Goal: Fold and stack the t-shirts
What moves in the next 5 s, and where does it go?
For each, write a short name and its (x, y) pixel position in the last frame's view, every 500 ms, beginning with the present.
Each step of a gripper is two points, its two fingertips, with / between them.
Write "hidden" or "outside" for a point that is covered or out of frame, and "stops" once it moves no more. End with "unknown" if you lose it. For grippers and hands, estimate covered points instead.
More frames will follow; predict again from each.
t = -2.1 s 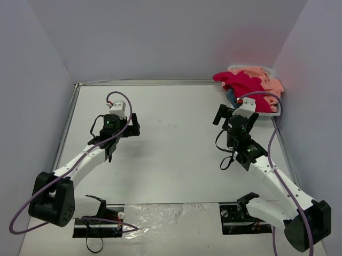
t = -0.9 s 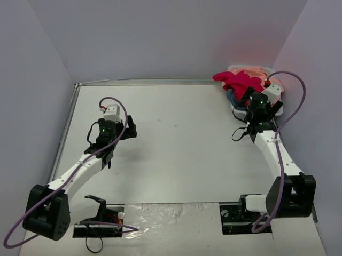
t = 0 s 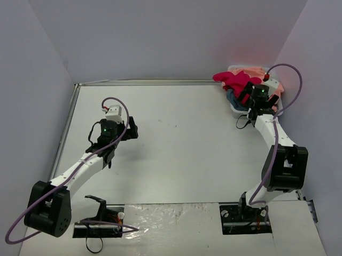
red t-shirt: (246, 89) (246, 89) (246, 89) (246, 89) (246, 89) (244, 88) (242, 87) (242, 87) (235, 84) (209, 78) (174, 104)
robot's right gripper: (244, 96)/(261, 105) (247, 97)/(256, 102) (245, 95)/(256, 102) (248, 101)/(249, 101) (243, 97)/(254, 103) (244, 90)/(256, 97) (247, 96)/(248, 96) (248, 90)/(248, 90) (246, 75)/(246, 75) (220, 56)/(220, 56) (170, 85)/(170, 85)

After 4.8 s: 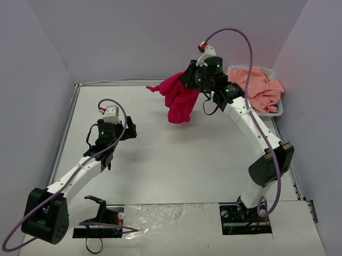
red t-shirt: (178, 97) (165, 117) (190, 120) (192, 121) (196, 119) (197, 118) (195, 119) stops
robot's left gripper: (117, 126)/(134, 125) (114, 126)/(132, 124) (115, 127)/(132, 125) (116, 128)/(133, 126) (117, 128)/(134, 126) (117, 129)/(134, 127) (117, 129)/(134, 127) (118, 129)/(135, 127) (124, 132)/(140, 132) (138, 124)/(154, 124) (148, 127)/(163, 127)
robot's right gripper: (180, 77)/(180, 77) (172, 99)/(173, 99) (188, 100)/(203, 100) (182, 112)/(195, 109) (175, 134)/(186, 129) (179, 134)/(190, 128) (187, 134)/(188, 133) (191, 122)/(191, 122) (220, 106)/(220, 106) (225, 113)/(225, 113) (227, 116)/(227, 116)

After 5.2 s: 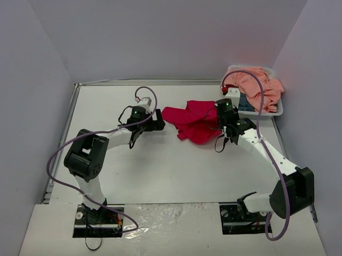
red t-shirt: (195, 121) (195, 121) (195, 121) (195, 121) (195, 121) (195, 121) (195, 121) (195, 122) (195, 122) (187, 126) (178, 129)
robot's left gripper: (150, 124)/(165, 123) (157, 124)/(170, 122) (158, 122)/(169, 118) (161, 120)/(170, 115) (164, 119)/(171, 113) (167, 118)/(170, 113) (168, 119)/(169, 116) (168, 120)/(169, 119) (168, 120)/(168, 120) (155, 115)/(155, 115) (139, 107)/(139, 107)
robot's right gripper: (226, 118)/(226, 118) (225, 119)/(225, 119) (224, 120)/(224, 120) (225, 120)/(225, 120) (224, 120)/(224, 120) (224, 120)/(224, 120) (224, 121)/(224, 121) (224, 121)/(224, 121) (223, 121)/(223, 121) (222, 121)/(222, 121) (223, 110)/(223, 110)

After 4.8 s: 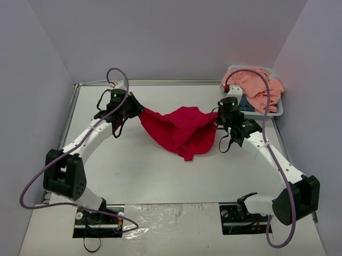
red t-shirt: (181, 130) (173, 129) (173, 131) (174, 129) (172, 132) (172, 137) (173, 139) (178, 136) stops
robot's left gripper: (144, 108)/(144, 108) (125, 104)/(125, 104) (117, 104)/(117, 104) (112, 97)/(112, 97) (109, 100)/(109, 100) (112, 115)/(112, 115) (111, 117)/(111, 117) (110, 116)/(110, 116) (111, 117)/(111, 117) (111, 119)/(111, 119) (112, 120)/(112, 120)
robot's right gripper: (222, 114)/(222, 114) (226, 105)/(226, 105) (231, 100)/(231, 100) (234, 95)/(234, 95) (235, 103)/(235, 103) (231, 118)/(231, 118) (226, 120)/(226, 120) (215, 101)/(218, 101) (210, 106)/(219, 106) (218, 123)/(225, 124) (217, 134)/(222, 135)

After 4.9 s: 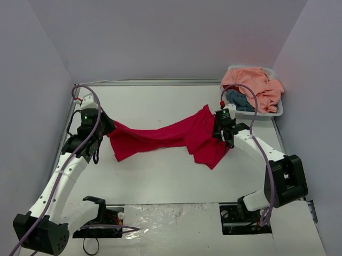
red t-shirt: (177, 137) (177, 137) (177, 137) (174, 139) (170, 141) (167, 142) (165, 142) (162, 142) (163, 138) (170, 130) (174, 133)
robot's left gripper: (112, 120)/(112, 120) (112, 121)/(112, 121) (112, 123)/(112, 123) (111, 122)/(111, 122) (107, 119)/(107, 119) (103, 117)/(103, 117) (97, 113)/(97, 113) (105, 106)/(105, 106) (116, 86)/(116, 86) (111, 86)/(111, 86) (98, 115)/(98, 115)
robot's right gripper: (217, 134)/(223, 135) (212, 138)/(217, 138) (212, 140)/(212, 140) (216, 126)/(216, 126) (229, 124)/(229, 124) (245, 120)/(245, 120) (253, 115)/(253, 115) (235, 98)/(235, 98) (215, 80)/(215, 80) (221, 77)/(221, 77) (252, 104)/(252, 104)

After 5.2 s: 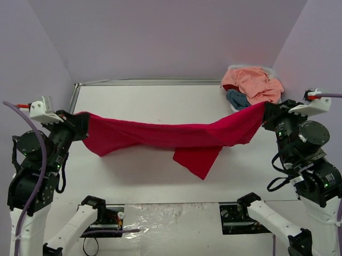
red t-shirt: (175, 136) (167, 139) (165, 141) stops
robot's left gripper: (91, 111)/(91, 111) (109, 88)/(109, 88) (110, 98)/(118, 95) (107, 110)/(117, 107) (110, 130)/(119, 128) (111, 131)/(119, 129) stops
robot's right gripper: (264, 101)/(264, 101) (230, 70)/(230, 70) (201, 82)/(210, 83) (201, 93)/(208, 92) (195, 103)/(199, 102) (191, 111)/(195, 110) (190, 113)/(194, 113) (193, 112)/(193, 112) (193, 112)/(193, 112) (191, 98)/(191, 98) (188, 99)/(188, 99)

